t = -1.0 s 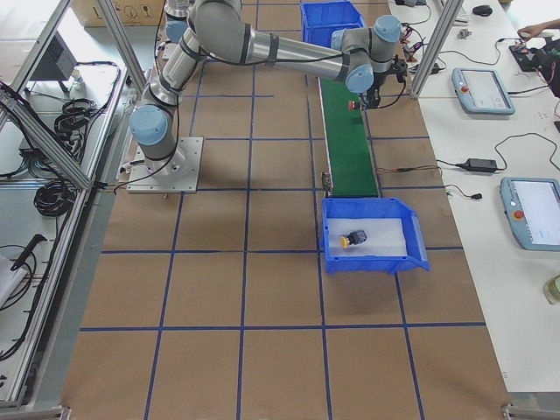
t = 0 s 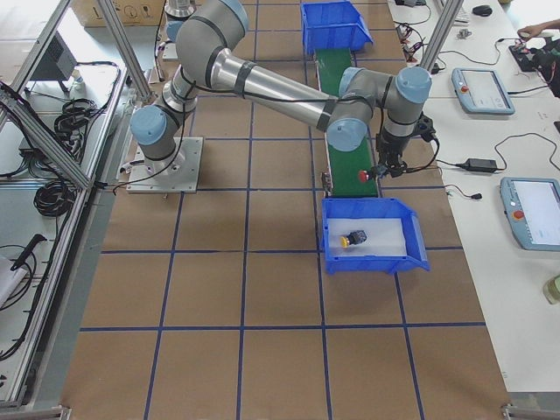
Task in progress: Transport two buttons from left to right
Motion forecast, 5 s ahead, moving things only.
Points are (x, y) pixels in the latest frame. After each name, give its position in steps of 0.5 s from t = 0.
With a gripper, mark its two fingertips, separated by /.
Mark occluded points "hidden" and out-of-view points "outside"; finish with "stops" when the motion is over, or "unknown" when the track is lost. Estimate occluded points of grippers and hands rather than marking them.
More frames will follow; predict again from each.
red push button: (370, 174) (374, 200) (378, 225) (383, 231) (385, 236) (384, 238) stops
robot's right gripper: (382, 166)/(387, 175) (382, 198)/(387, 209) (390, 215)/(396, 226) (394, 223)/(400, 233) (394, 229)/(399, 239) (393, 232)/(398, 242) (392, 232)/(397, 241) (392, 231)/(398, 242) (394, 225)/(400, 237) (394, 204)/(400, 216) (401, 155)/(409, 166)

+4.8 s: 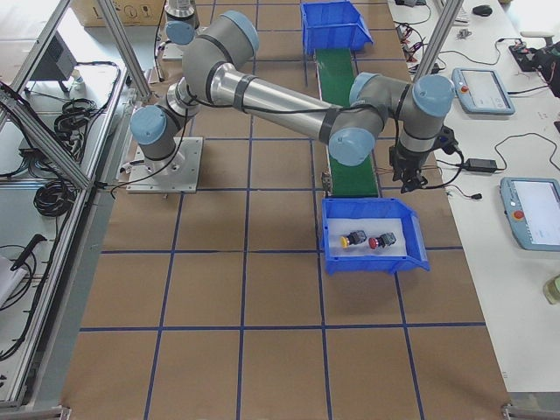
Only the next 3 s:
robot's right gripper: (397, 180)/(405, 191) (401, 123)/(409, 133) (381, 76)/(389, 92) (342, 61)/(347, 79) (309, 56)/(313, 75) (302, 57)/(306, 75) (304, 58)/(307, 76)

